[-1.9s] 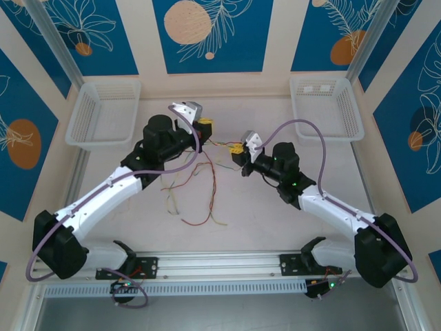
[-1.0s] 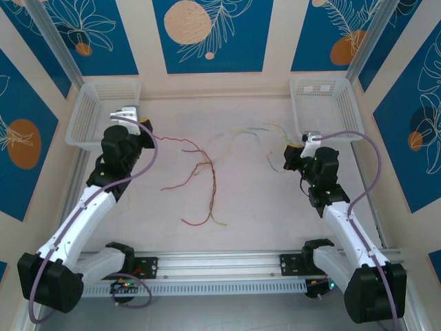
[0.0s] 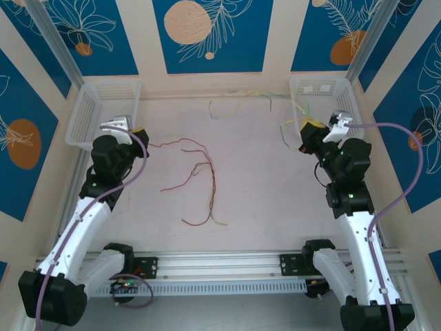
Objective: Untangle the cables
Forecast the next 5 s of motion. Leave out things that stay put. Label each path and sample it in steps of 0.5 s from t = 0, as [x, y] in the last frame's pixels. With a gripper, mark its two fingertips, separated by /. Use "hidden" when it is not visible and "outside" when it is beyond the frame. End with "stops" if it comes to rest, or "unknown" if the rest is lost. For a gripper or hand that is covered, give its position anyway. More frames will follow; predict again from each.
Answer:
red cable: [176, 143] [179, 147] [180, 149] [181, 151] [181, 152] [181, 152] [181, 152] [181, 152] [181, 152] [183, 151] [160, 101]
yellow-green cable: [265, 107] [318, 97] [321, 105] [323, 105] [324, 98] [325, 97] [326, 97] [328, 97] stops
robot's left gripper: [143, 129]/[143, 129] [143, 135]/[144, 135] [145, 136]/[146, 136] [144, 137]/[145, 137] [145, 139]/[146, 139] [144, 138]/[145, 138] [144, 138]/[145, 138] [144, 138]/[145, 138] [144, 138]/[145, 138] [148, 135]/[148, 135] [118, 89]/[119, 89]
robot's right gripper: [307, 120]/[307, 120] [348, 110]/[348, 110] [362, 117]/[362, 117] [348, 119]/[348, 119] [342, 119]/[342, 119] [334, 127]/[334, 127] [323, 123]/[334, 127] [333, 110]/[351, 116] [327, 101]/[347, 109] [299, 132]/[316, 138] [256, 164]/[271, 160]

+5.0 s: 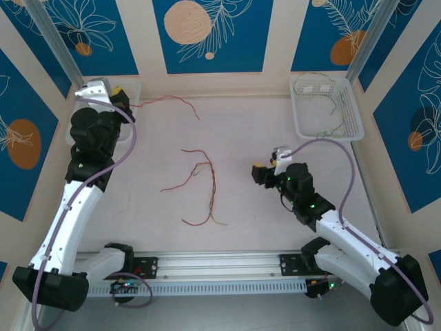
red cable: [160, 101] [142, 110] [125, 119] [114, 125] stops
red cable: [208, 188] [208, 188] [208, 188] [208, 188] [208, 188] [208, 187] [209, 186] [210, 184] [213, 176] [212, 176] [221, 173]
red cable: [199, 177] [199, 177] [199, 177] [199, 177] [199, 177] [200, 176] [201, 176] [203, 174] [205, 167] stops
yellow-green cable: [212, 188] [212, 188] [212, 188] [212, 188] [212, 188] [212, 187] [212, 186] [213, 184] [214, 177] [212, 179] [216, 175]
robot's left gripper: [119, 89]/[120, 89] [79, 75]/[80, 74] [76, 90]/[77, 90] [72, 109]/[86, 100] [128, 114]/[148, 110] [177, 164]/[193, 169] [189, 168]/[202, 173] [198, 170]/[198, 170] [195, 156]/[195, 157] [195, 160]/[195, 160] [196, 162]/[196, 162]
robot's right gripper: [256, 163]/[272, 159] [247, 168]/[263, 161] [248, 168]/[264, 160] [248, 168]/[264, 160] [227, 160]/[243, 154] [216, 163]/[229, 163] [211, 169]/[217, 169] [212, 169]/[219, 169] [221, 162]/[233, 161] [219, 152]/[230, 149] [213, 144]/[214, 144]

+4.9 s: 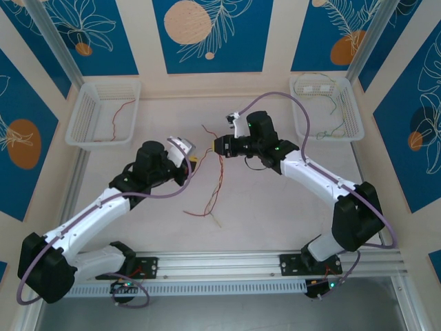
red cable: [216, 176] [244, 160] [267, 150] [280, 152] [270, 150] [243, 150] [223, 152] [214, 150] [173, 134] [128, 108] [107, 102]
red cable: [208, 168] [201, 154] [187, 146] [177, 151] [189, 162] [195, 171] stops
yellow-green cable: [215, 179] [218, 158] [209, 145] [192, 151] [202, 167] [211, 177] stops
robot's left gripper: [197, 161]/[197, 161] [186, 161]/[186, 161] [162, 153]/[162, 153] [146, 158]/[146, 158] [166, 158]/[166, 158] [172, 153]/[184, 156] [190, 145]/[207, 164] [216, 163]/[216, 163] [183, 142]/[184, 142] [121, 99]/[121, 99] [93, 88]/[94, 88]
robot's right gripper: [212, 145]/[214, 145] [230, 139]/[230, 139] [268, 141]/[268, 141] [292, 144]/[292, 144] [279, 137]/[279, 137] [250, 133]/[250, 133] [227, 134]/[227, 134] [221, 136]/[221, 136] [226, 141]/[245, 134] [242, 152]/[262, 147] [245, 151]/[265, 145]

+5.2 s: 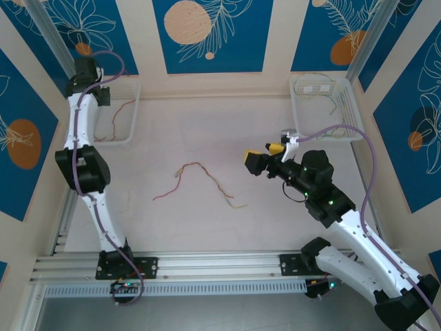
red cable: [194, 174] [194, 174] [194, 174] [194, 174] [194, 174] [197, 172] [201, 169] [209, 163] [214, 165] [218, 172] [217, 181]
yellow-green cable: [212, 179] [212, 179] [212, 179] [212, 179] [212, 179] [214, 177] [218, 174] [222, 169] [222, 176] [223, 183] [224, 194]
robot's left gripper: [96, 99]/[96, 99] [98, 107]/[100, 107] [80, 106]/[95, 106] [133, 98]/[153, 99] [160, 168]/[179, 172] [170, 174]/[184, 178] [179, 168]/[179, 168] [182, 159]/[182, 159] [188, 150]/[188, 150] [194, 156]/[194, 156] [199, 165]/[200, 166]
robot's right gripper: [247, 151]/[267, 145] [248, 153]/[268, 146] [249, 154]/[269, 147] [233, 160]/[254, 157] [223, 164]/[239, 162] [220, 163]/[236, 161] [222, 165]/[238, 162] [224, 167]/[234, 164] [229, 165]/[238, 160] [232, 161]/[242, 153] [232, 164]/[244, 156]

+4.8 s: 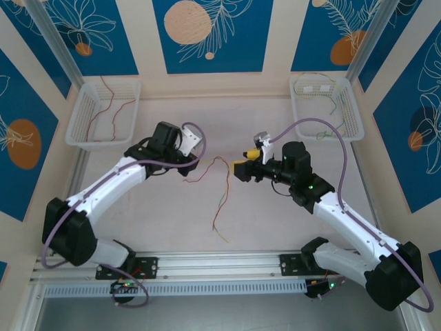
robot's left gripper: [198, 162]/[198, 162] [189, 159]/[204, 168] [179, 165]/[195, 172] [173, 191]/[186, 187] [173, 198]/[186, 189] [175, 199]/[181, 195] [174, 195]/[184, 189] [178, 183]/[188, 175] [176, 176]/[187, 167] [175, 191]/[185, 183] [178, 193]/[181, 191]

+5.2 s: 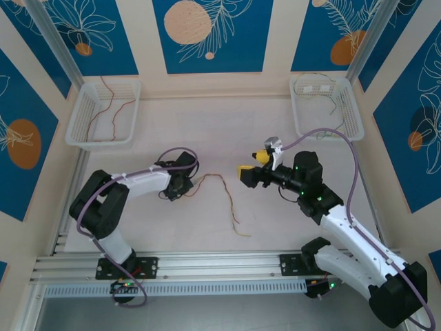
red cable: [214, 185] [217, 183] [219, 181] [221, 181] [220, 181] [217, 181] [210, 181] [210, 181] [209, 183] [198, 179] [163, 162]
yellow-green cable: [227, 198] [229, 200] [231, 201] [230, 201] [229, 201] [226, 201] [218, 199] [217, 200] [216, 202] [209, 196] [192, 156]
robot's left gripper: [178, 192]/[180, 191] [183, 181]/[183, 181] [185, 158]/[185, 158] [188, 156]/[188, 156] [187, 156]/[187, 156] [182, 156]/[182, 156] [175, 154]/[175, 154] [176, 156]/[176, 156] [176, 156]/[176, 156] [160, 157]/[160, 157] [129, 161]/[129, 161]
robot's right gripper: [238, 167]/[253, 154] [234, 171]/[248, 160] [207, 191]/[218, 175] [202, 174]/[213, 162] [201, 170]/[207, 164] [206, 167]/[206, 167] [202, 168]/[210, 159] [191, 174]/[199, 167] [193, 174]/[194, 173] [198, 172]/[198, 171] [230, 151]/[230, 151]

